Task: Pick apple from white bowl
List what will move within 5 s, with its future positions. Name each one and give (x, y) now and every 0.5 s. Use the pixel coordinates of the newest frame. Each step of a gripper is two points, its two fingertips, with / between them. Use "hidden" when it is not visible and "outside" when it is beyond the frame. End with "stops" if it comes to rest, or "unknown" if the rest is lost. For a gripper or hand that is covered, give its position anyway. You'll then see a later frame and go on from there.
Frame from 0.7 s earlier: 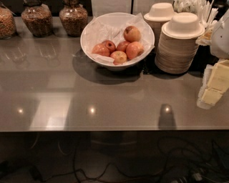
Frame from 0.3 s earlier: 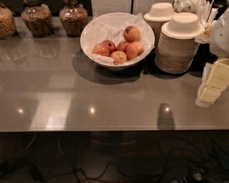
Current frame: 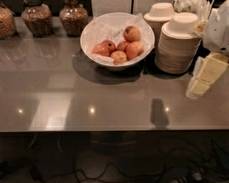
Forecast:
robot gripper with yellow fingers: (191, 96)/(189, 33) (164, 81)/(167, 23) (144, 69)/(151, 13) (132, 60)/(143, 14) (128, 57)/(140, 17) (127, 57)/(140, 22) (126, 56)/(140, 26) (128, 57)/(141, 31) (130, 60)/(141, 36) (131, 61)/(141, 40) (132, 61)/(140, 43)

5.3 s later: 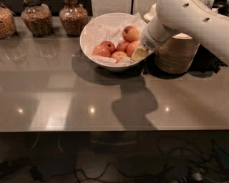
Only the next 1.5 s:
red apple: (135, 50) (135, 50) (134, 51) (132, 46)
robot gripper with yellow fingers: (133, 61)/(139, 44) (132, 62)/(138, 45) (131, 63)/(137, 45) (128, 58)/(135, 40)

